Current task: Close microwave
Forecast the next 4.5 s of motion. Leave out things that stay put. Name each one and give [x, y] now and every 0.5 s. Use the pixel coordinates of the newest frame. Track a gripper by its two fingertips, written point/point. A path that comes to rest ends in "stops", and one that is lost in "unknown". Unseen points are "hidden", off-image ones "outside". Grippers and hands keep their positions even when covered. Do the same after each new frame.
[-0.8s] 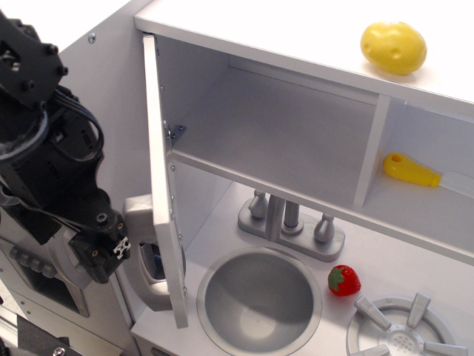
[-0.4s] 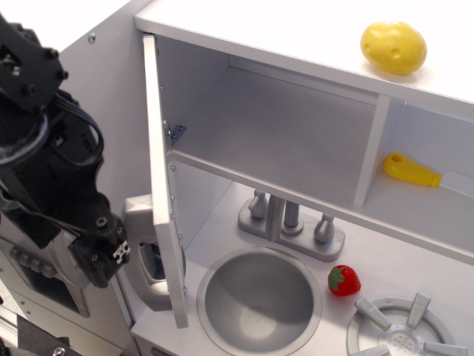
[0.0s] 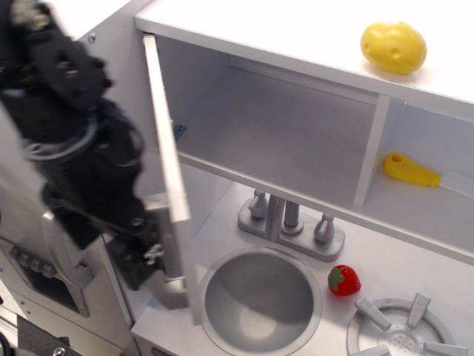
white toy microwave door: [172, 181] [195, 174] [210, 171] [210, 171] [210, 171] [214, 168] [236, 154] [252, 140] [260, 129] [263, 123]
black robot gripper: [83, 248]/[136, 289] [136, 235]/[191, 271] [184, 245]/[244, 284] [114, 251]/[172, 297] [119, 207]/[180, 237] [133, 172]/[195, 189] [178, 172]/[240, 189] [216, 163]/[280, 178] [237, 151]/[300, 163] [249, 147]/[310, 159]

